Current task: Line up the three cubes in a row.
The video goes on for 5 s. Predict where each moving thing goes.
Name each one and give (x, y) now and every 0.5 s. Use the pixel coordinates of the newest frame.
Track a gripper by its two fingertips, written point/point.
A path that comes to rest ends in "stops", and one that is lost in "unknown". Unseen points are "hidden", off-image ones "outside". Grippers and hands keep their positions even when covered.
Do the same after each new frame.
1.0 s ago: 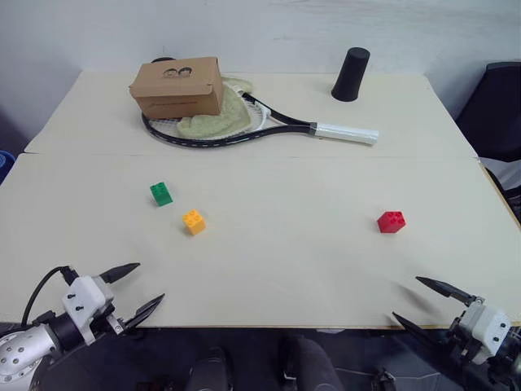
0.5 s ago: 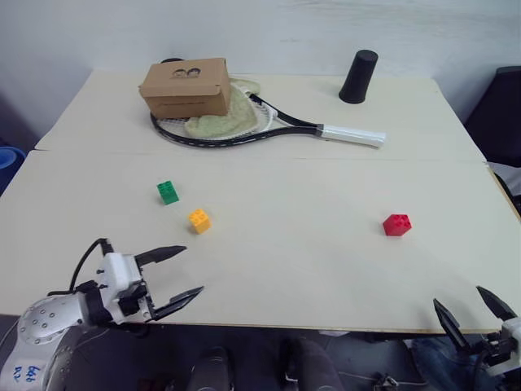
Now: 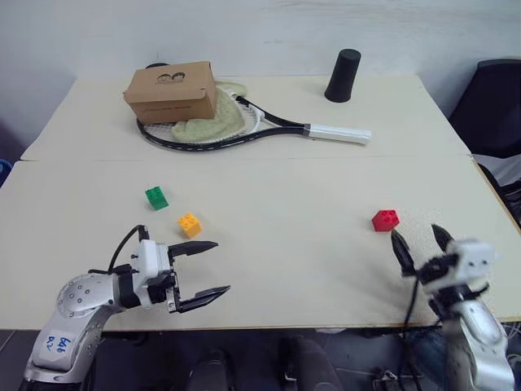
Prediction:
red cube: (385, 221) (387, 223) (370, 228) (350, 241) (330, 253) stops
green cube: (156, 198) (161, 196) (162, 196) (161, 196) (160, 196) (161, 195) (165, 194) (164, 194) (161, 196) (169, 196) (195, 192)
left gripper: (218, 244)/(230, 286) (220, 249)/(234, 290) (221, 249)/(234, 292) (217, 250)/(230, 292) (213, 250)/(225, 293) (213, 251)/(225, 294) (95, 260)/(130, 278) (101, 193)/(132, 211) (149, 175)/(168, 195) (168, 189)/(176, 204) (194, 182)/(199, 201)
right gripper: (392, 230)/(432, 224) (370, 220)/(402, 217) (356, 229)/(375, 218) (340, 246)/(349, 231) (323, 262)/(323, 244) (326, 277)/(322, 239) (355, 262)/(363, 223) (345, 256)/(361, 216) (345, 247)/(363, 205) (360, 263)/(377, 218) (370, 287)/(379, 239)

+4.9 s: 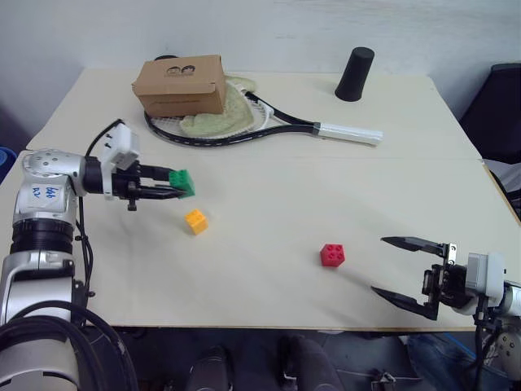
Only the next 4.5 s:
green cube: (182, 183) (247, 227) (287, 254) (287, 254) (284, 254) (286, 256) stops
yellow cube: (196, 222) hidden (199, 221) hidden (195, 222) (197, 222) (203, 234) (226, 247) (236, 250) (237, 251)
left gripper: (181, 173)/(186, 192) (247, 218)/(251, 236) (287, 246)/(289, 265) (261, 221)/(265, 253) (158, 213)/(174, 247) (174, 205)/(190, 233) (198, 225)/(205, 246) (230, 240)/(233, 260) (239, 242)/(241, 263) (243, 240)/(240, 268)
right gripper: (371, 287)/(380, 239) (366, 288)/(376, 239) (367, 289)/(379, 241) (365, 286)/(376, 238) (346, 274)/(355, 229) stops

